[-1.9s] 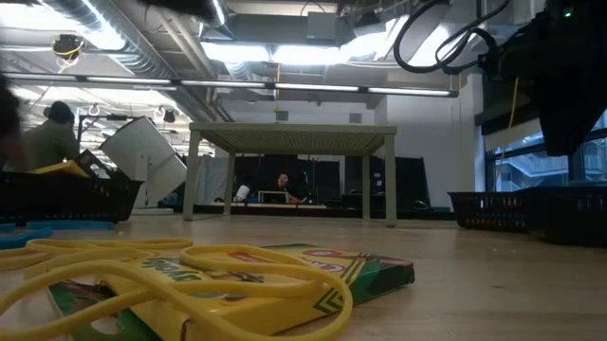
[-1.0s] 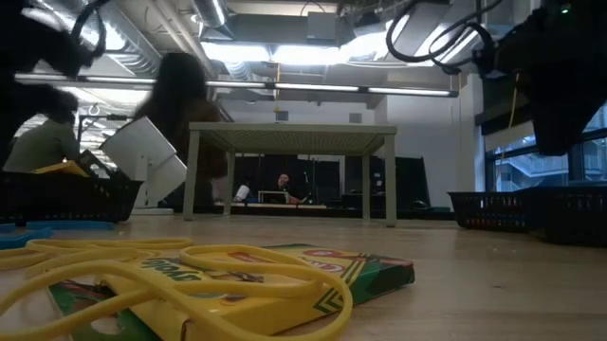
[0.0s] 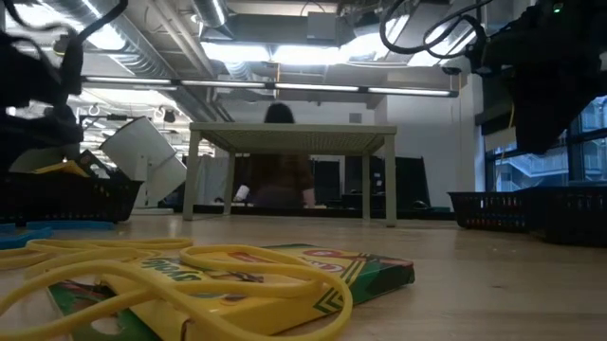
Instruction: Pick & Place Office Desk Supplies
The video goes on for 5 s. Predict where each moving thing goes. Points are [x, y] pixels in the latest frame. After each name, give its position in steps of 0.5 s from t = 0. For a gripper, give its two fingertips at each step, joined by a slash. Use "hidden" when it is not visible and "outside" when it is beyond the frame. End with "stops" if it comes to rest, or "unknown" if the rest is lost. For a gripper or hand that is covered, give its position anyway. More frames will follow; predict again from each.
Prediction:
blue rubber band: [3, 228] [64, 159] [125, 89] [204, 24] hidden hidden hidden hidden hidden [500, 132] [551, 140]
robot's left gripper: outside outside [34, 166]/[33, 166] outside outside outside outside outside outside [235, 15]/[232, 5] [201, 63]/[196, 60]
robot's right gripper: [531, 141]/[545, 143] [523, 140]/[538, 142] [499, 109]/[511, 116] outside outside outside outside outside outside [471, 88]/[471, 88] [573, 118]/[574, 118]

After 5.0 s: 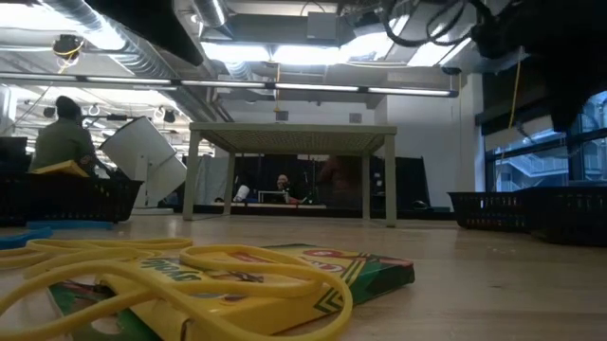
robot's left gripper: [201, 63]/[196, 60] [191, 70]/[183, 65] [99, 131]/[63, 122] [64, 222]/outside [51, 243]/outside [33, 233]/[33, 234] [84, 131]/[83, 131] [59, 214]/[23, 218] [67, 246]/[39, 253] [62, 228]/[62, 228] [177, 88]/[177, 88]
robot's right gripper: [573, 118]/[574, 118] [593, 116]/[601, 113] [546, 119]/[562, 115] [521, 116]/[539, 116] [501, 113]/[520, 115] [493, 111]/[512, 113] [434, 85]/[450, 96] [427, 80]/[442, 92] [426, 79]/[442, 91] [425, 79]/[441, 91] [384, 44]/[401, 63]

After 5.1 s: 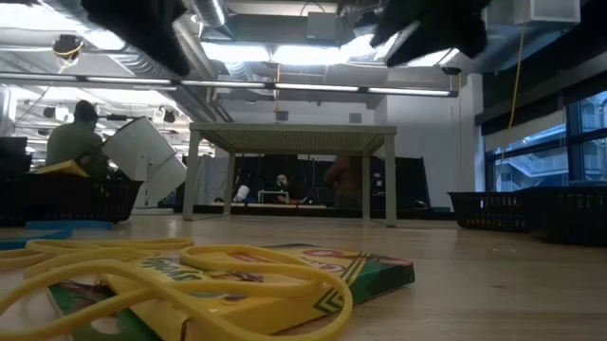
blue rubber band: [28, 240] [28, 240] [28, 239] [30, 236] [36, 236] [81, 193] [206, 69] [229, 24] [248, 16] [255, 11] [249, 10]
yellow rubber band: [110, 246] [110, 246] [110, 246] [113, 246] [121, 244] [127, 244] stops
robot's left gripper: [186, 74]/[186, 74] [109, 113]/[91, 106] [72, 231]/[12, 240] [82, 242]/[43, 248] [94, 243]/[91, 244] [121, 203]/[120, 203] [226, 60]/[226, 60] [261, 11]/[261, 11] outside stops
robot's right gripper: [374, 34]/[390, 54] [352, 26]/[366, 48] [353, 26]/[367, 50] [353, 27]/[366, 50] [353, 26]/[366, 50] [350, 22]/[364, 46] [282, 21]/[302, 49] outside/[261, 27] outside/[241, 1] outside outside

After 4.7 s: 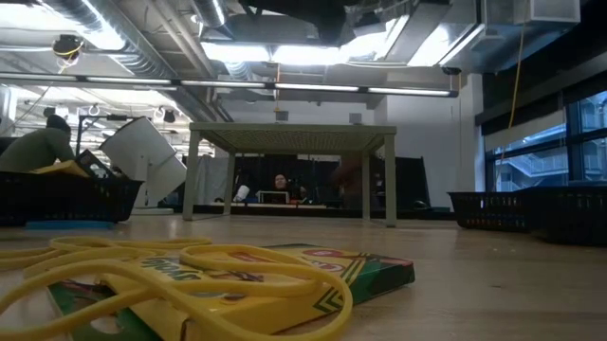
blue rubber band: [253, 9] [245, 11] [236, 13] [153, 72] [84, 112] hidden hidden hidden hidden hidden [146, 64]
robot's left gripper: outside outside [263, 5]/[265, 5] [168, 101]/[156, 99] [101, 125]/[84, 125] [58, 170]/[39, 176] outside outside outside [79, 129]/[79, 129] outside
robot's right gripper: outside outside outside/[270, 0] [435, 95]/[436, 95] [556, 125]/[557, 125] [585, 125]/[592, 125] [582, 125]/[596, 124] [554, 127]/[570, 128] [524, 127]/[542, 129] [404, 71]/[421, 95] outside/[328, 13]

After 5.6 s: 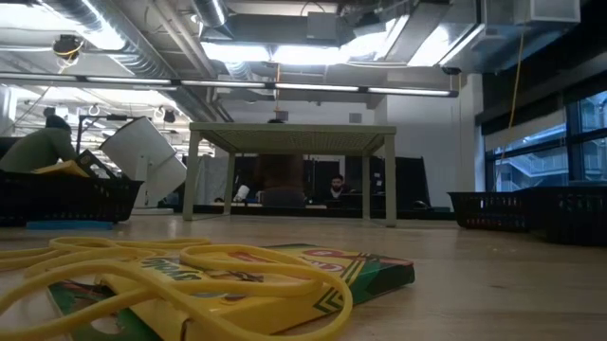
blue rubber band: hidden hidden hidden [324, 5] [416, 62] [523, 125] hidden hidden hidden hidden hidden
robot's left gripper: outside outside outside outside outside outside outside [196, 89]/[190, 74] [128, 183]/[113, 180] [114, 211]/[101, 211] [126, 210]/[96, 213]
robot's right gripper: outside outside outside outside [396, 50]/[396, 50] [552, 127]/[552, 127] [604, 161]/[605, 159] [598, 160]/outside [426, 101]/[441, 114] [379, 49]/[393, 65] [379, 49]/[393, 64]

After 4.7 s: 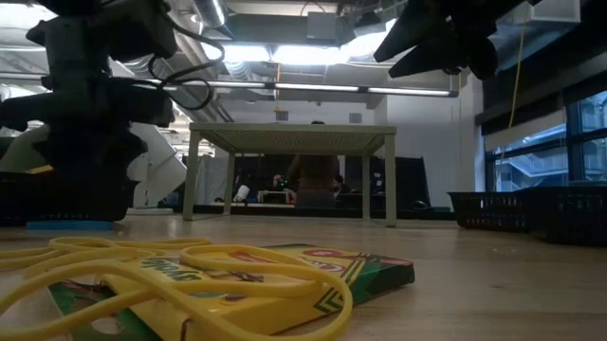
blue rubber band: [70, 225] [70, 225] [70, 225] [175, 146] [258, 83] hidden hidden hidden hidden hidden hidden
robot's left gripper: [117, 212]/[99, 213] [125, 216]/[93, 219] [111, 236]/[88, 239] [136, 220]/[135, 220] [298, 26]/[298, 26] outside outside outside outside outside outside
robot's right gripper: [379, 49]/[393, 64] [379, 49]/[393, 64] [379, 49]/[393, 64] [377, 46]/[391, 61] [364, 27]/[378, 44] outside outside outside outside outside outside

